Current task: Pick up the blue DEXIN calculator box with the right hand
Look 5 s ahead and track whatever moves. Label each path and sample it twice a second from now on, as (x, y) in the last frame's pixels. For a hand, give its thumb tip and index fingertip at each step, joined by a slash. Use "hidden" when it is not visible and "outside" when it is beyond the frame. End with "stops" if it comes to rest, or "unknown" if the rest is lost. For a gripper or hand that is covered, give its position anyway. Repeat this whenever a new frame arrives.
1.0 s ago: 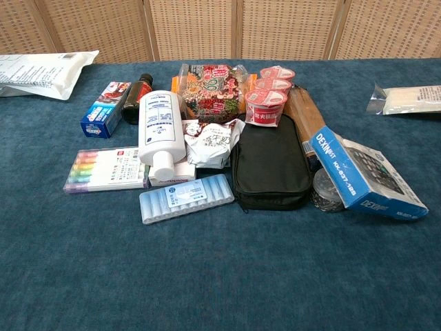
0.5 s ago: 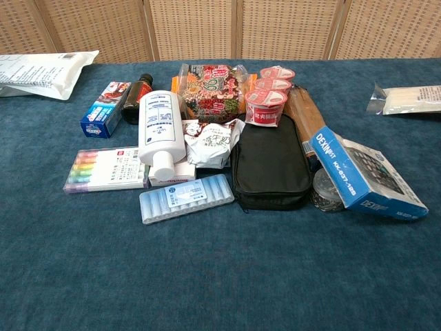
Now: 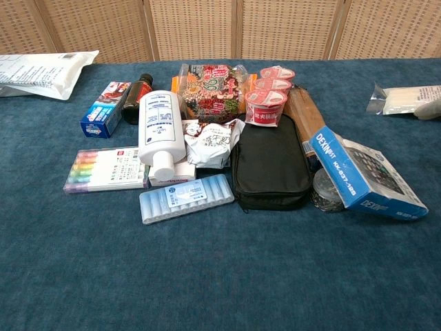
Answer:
blue DEXIN calculator box: (367, 176) (367, 176) (367, 176) (367, 176) (367, 176) (367, 176) (366, 174) (361, 166) (358, 157) (362, 146) (386, 123)
right robot hand: (440, 197)/(415, 113) (431, 185)/(380, 101) (415, 186)/(368, 104) (412, 192)/(367, 108) (401, 201)/(360, 119) (389, 208)/(349, 128) (377, 213)/(335, 136) (365, 207)/(324, 132) (360, 189)/(331, 124) (365, 169)/(352, 128) (384, 131)/(381, 90)

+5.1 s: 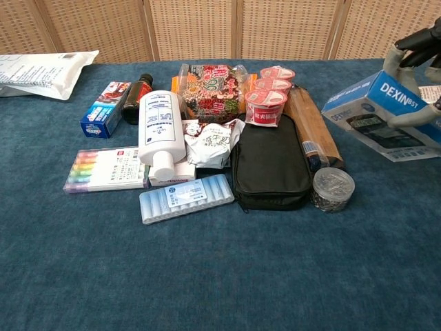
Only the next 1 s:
blue DEXIN calculator box: (391, 117) (396, 89) (399, 25)
right robot hand: (388, 123)/(387, 80) (400, 95)/(399, 46) outside

